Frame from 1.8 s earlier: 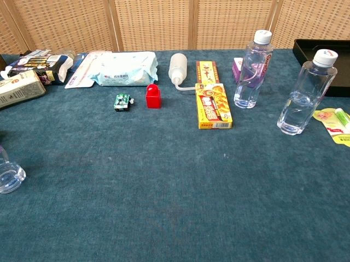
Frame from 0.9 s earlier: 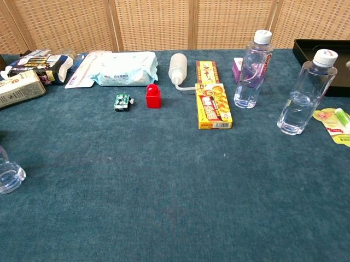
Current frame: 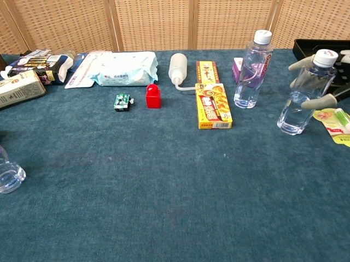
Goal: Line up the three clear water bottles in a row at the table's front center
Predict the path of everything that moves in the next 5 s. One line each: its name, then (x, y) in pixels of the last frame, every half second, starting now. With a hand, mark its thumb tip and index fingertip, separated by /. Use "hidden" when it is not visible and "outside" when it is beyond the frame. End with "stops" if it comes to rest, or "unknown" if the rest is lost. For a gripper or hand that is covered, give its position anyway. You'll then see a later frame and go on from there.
clear water bottle with white cap: (307, 94) (305, 97) (275, 108) (210, 124) (175, 127) (172, 136) (176, 141) stops
right robot hand: (301, 105)/(289, 68) (292, 101)/(285, 77) (256, 111)/(252, 92) (189, 133)/(186, 111) (152, 136)/(150, 115) (153, 148)/(134, 100) (170, 144)/(137, 73) (211, 106)/(179, 36) (287, 55)/(274, 4) (292, 60)/(291, 22) (262, 71)/(262, 40)

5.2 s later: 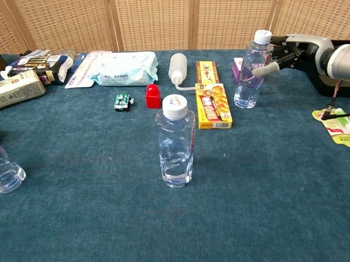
clear water bottle with white cap: (253, 70) (253, 70) (267, 66) (314, 94) (315, 120) (284, 128) (258, 133) (249, 135) (250, 141) (250, 140) (247, 145)
right robot hand: (253, 73)/(253, 44) (242, 71)/(246, 55) (258, 69)/(257, 58) (312, 100)/(298, 83) (311, 131)/(291, 111) (277, 143)/(261, 120) (250, 149)/(238, 124) (241, 150)/(230, 126) (244, 152)/(223, 123) (243, 151)/(223, 122) (246, 157)/(213, 105)

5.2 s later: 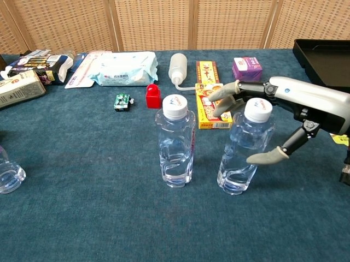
clear water bottle with white cap: (4, 166) (4, 166) (4, 166) (4, 166) (4, 166) (5, 164) (6, 154) (9, 143) (17, 132) (36, 112) (87, 119)
right robot hand: (247, 160)/(209, 98) (259, 156)/(214, 75) (313, 110)/(262, 23) (349, 71)/(335, 16) outside outside outside outside outside outside outside
left robot hand: outside outside outside outside outside outside (0, 165)/(13, 120) (1, 160)/(19, 123) (8, 151)/(32, 120) (32, 133)/(52, 102) (82, 139)/(102, 107)

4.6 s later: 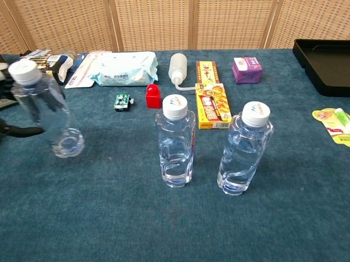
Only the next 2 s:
clear water bottle with white cap: (46, 109) (97, 122) (110, 130) (117, 134) (114, 135)
left robot hand: (45, 130)/(64, 98) (91, 141)/(112, 109) (105, 148)/(124, 119) (111, 153)/(131, 120) (106, 155)/(134, 111)

